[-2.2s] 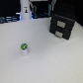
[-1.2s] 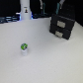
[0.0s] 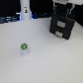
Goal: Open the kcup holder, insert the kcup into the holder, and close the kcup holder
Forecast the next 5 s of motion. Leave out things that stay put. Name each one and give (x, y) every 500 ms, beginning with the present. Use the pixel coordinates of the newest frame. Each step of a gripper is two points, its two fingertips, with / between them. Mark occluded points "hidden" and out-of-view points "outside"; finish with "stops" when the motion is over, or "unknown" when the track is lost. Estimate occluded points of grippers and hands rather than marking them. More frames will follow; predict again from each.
black k-cup drawer with beige handle: (62, 23) (62, 23) (62, 23) (62, 23) (62, 23) (62, 24) (62, 26) (61, 28) (60, 30) (60, 31) (60, 31)
white gripper with teal fingertips: (55, 14)/(67, 17) (57, 19)/(67, 22) (56, 23)/(66, 26) (56, 25)/(65, 28) (57, 26)/(65, 29) (56, 28)/(64, 30) (55, 31)/(64, 34) (54, 35)/(63, 38) (52, 38)/(62, 43) (51, 40)/(62, 45) (50, 38)/(63, 44)

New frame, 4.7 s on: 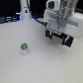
white gripper with teal fingertips: (51, 39)/(62, 45) (49, 37)/(62, 43) (44, 32)/(56, 42) (40, 31)/(48, 44) (35, 31)/(39, 45) (30, 35)/(32, 49) (25, 40)/(25, 54) (23, 45)/(23, 57) (24, 44)/(24, 57) (24, 43)/(25, 56) (24, 43)/(25, 55)

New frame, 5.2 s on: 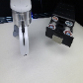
white k-cup with green lid: hidden hidden hidden hidden (32, 36) (41, 25) (48, 20) (56, 15) (60, 15) (60, 18) (59, 21)
white gripper with teal fingertips: (24, 43)/(25, 55) (24, 47)/(25, 55) (24, 46)/(25, 53) (25, 43)/(26, 50) (30, 32)/(33, 39) (39, 21)/(43, 27) (46, 17)/(51, 21) (53, 12)/(59, 16) (57, 12)/(63, 15) (57, 15)/(63, 18) (57, 18)/(63, 21)

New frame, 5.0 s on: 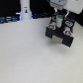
white k-cup with green lid: (59, 21) (60, 21) (61, 21) (61, 20) (60, 22) (60, 26) (60, 27) (60, 27) (60, 27) (60, 27) hidden
white gripper with teal fingertips: (57, 18)/(63, 21) (58, 19)/(64, 21) (58, 18)/(64, 21) (58, 18)/(65, 20) (58, 20)/(64, 22) (57, 23)/(64, 26) (57, 23)/(67, 26) (55, 22)/(68, 25) (53, 22)/(66, 26) (50, 30)/(64, 35) (49, 36)/(64, 40)

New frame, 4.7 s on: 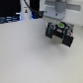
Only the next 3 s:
black k-cup drawer with beige handle: (60, 30) (60, 30) (60, 30) (61, 28) (62, 26) (62, 24) (62, 23)
white gripper with teal fingertips: (49, 33)/(63, 38) (50, 39)/(64, 42) (52, 42)/(65, 43) (55, 40)/(66, 40) (58, 36)/(68, 36) (60, 32)/(68, 31) (61, 28)/(68, 26)

